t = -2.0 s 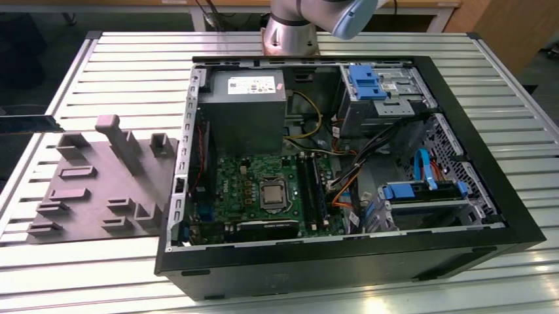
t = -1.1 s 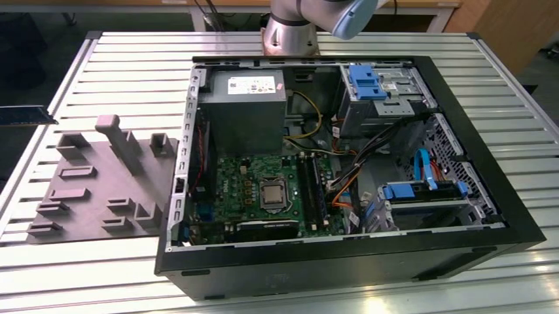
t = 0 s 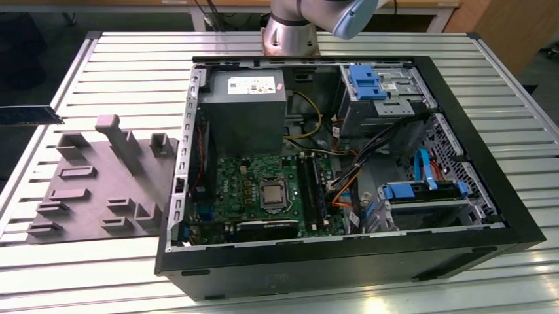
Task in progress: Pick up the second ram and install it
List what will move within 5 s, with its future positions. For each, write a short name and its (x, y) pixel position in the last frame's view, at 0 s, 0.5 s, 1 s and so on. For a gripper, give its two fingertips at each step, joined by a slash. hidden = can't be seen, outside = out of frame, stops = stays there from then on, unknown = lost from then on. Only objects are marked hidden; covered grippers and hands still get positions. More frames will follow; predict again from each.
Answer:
RAM stick: (0, 116) (1, 116) (1, 116) (2, 116) (3, 116) (8, 116) (13, 116) (20, 115) (26, 115) (31, 115) (35, 115)
gripper: outside outside outside outside outside outside outside (7, 111)/(6, 112) (13, 111)/(13, 112) (19, 111)/(18, 112) (24, 110)/(23, 111)

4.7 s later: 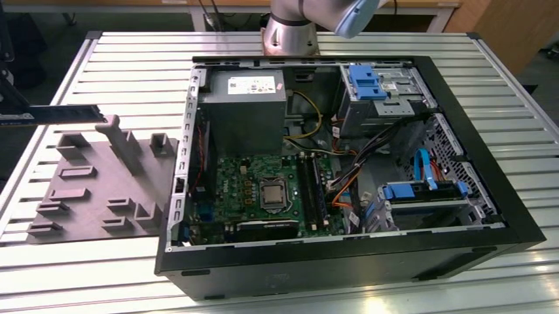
RAM stick: (32, 115) (37, 115) (42, 115) (47, 115) (52, 115) (57, 115) (61, 114) (65, 114) (70, 114) (74, 114) (79, 114)
gripper: (21, 111)/(20, 111) (26, 110)/(25, 111) (31, 110)/(31, 111) (36, 110)/(36, 111) (40, 110)/(40, 111) (44, 110)/(44, 111) (49, 110)/(48, 111) (53, 110)/(52, 111) (57, 109)/(56, 110) (61, 109)/(61, 110) (66, 109)/(66, 110)

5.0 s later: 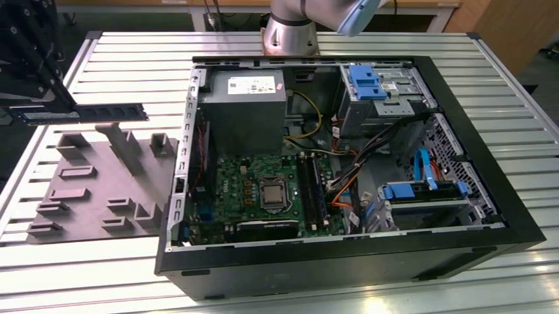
RAM stick: (79, 114) (84, 114) (92, 113) (100, 113) (105, 113) (109, 113) (113, 113) (117, 113) (121, 113) (124, 113) (127, 113)
gripper: (66, 109)/(66, 110) (72, 109)/(72, 110) (77, 109)/(77, 110) (88, 109)/(88, 109) (91, 108)/(91, 109) (95, 108)/(95, 109) (100, 108)/(99, 109) (104, 108)/(104, 109) (108, 108)/(107, 109) (111, 108)/(111, 109) (115, 108)/(115, 109)

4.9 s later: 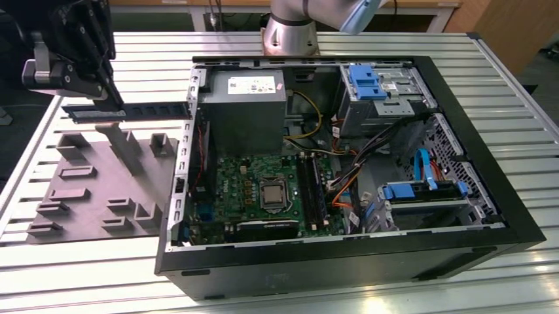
RAM stick: (127, 113) (130, 113) (133, 112) (136, 112) (140, 112) (143, 112) (148, 112) (152, 112) (157, 111) (161, 111) (166, 111)
gripper: (114, 108)/(114, 109) (118, 108)/(118, 109) (121, 108)/(121, 108) (125, 107)/(124, 108) (128, 107)/(128, 108) (131, 107)/(131, 108) (135, 107)/(135, 108) (139, 107)/(139, 108) (144, 107)/(144, 108) (149, 107)/(149, 108) (153, 107)/(153, 107)

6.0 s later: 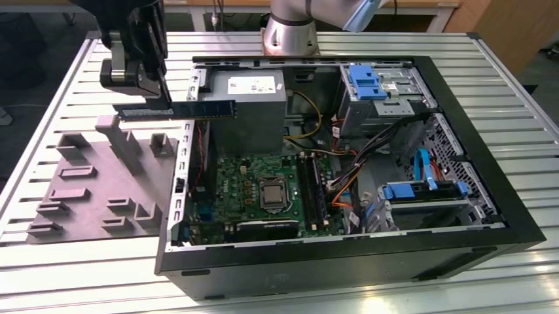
RAM stick: (175, 111) (180, 110) (185, 110) (190, 110) (193, 110) (197, 110) (201, 110) (205, 110) (209, 110) (212, 110) (216, 110)
gripper: (163, 106)/(162, 107) (168, 106)/(167, 107) (172, 106)/(172, 107) (177, 106)/(177, 107) (181, 106)/(181, 107) (185, 106)/(185, 106) (189, 105)/(189, 106) (193, 105)/(193, 106) (197, 105)/(197, 106) (200, 105)/(200, 106) (204, 106)/(204, 107)

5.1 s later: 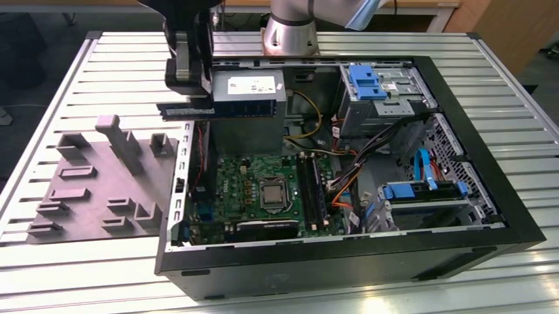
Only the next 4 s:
RAM stick: (217, 110) (220, 110) (224, 110) (228, 111) (232, 111) (234, 112) (237, 112) stops
gripper: (205, 106)/(204, 107) (209, 106)/(209, 107) (214, 106)/(214, 107) (218, 107)/(218, 108) (222, 107)/(222, 108) (224, 108)/(224, 109) (226, 109)/(226, 110) stops

